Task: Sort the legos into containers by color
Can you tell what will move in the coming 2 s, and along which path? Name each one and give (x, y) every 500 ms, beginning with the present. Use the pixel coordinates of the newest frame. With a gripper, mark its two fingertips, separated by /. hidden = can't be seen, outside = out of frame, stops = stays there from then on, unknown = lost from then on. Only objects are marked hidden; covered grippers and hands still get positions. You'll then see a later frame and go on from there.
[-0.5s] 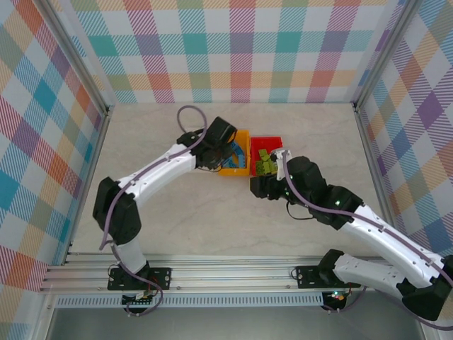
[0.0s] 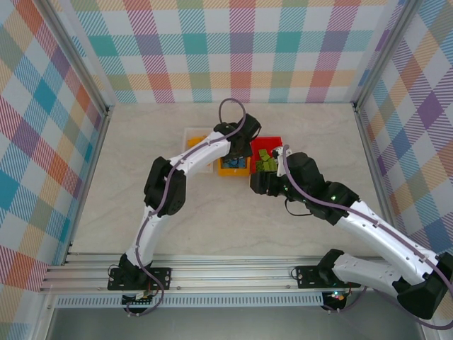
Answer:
robot's left gripper: (228, 155)/(243, 152) (206, 148)/(232, 141) (127, 181)/(153, 171) (143, 174)/(167, 171) (138, 173)/(162, 169)
robot's right gripper: (251, 177)/(266, 176) (264, 167)/(291, 166) (324, 170)/(352, 180) (309, 176)/(333, 181) (302, 165)/(325, 167)

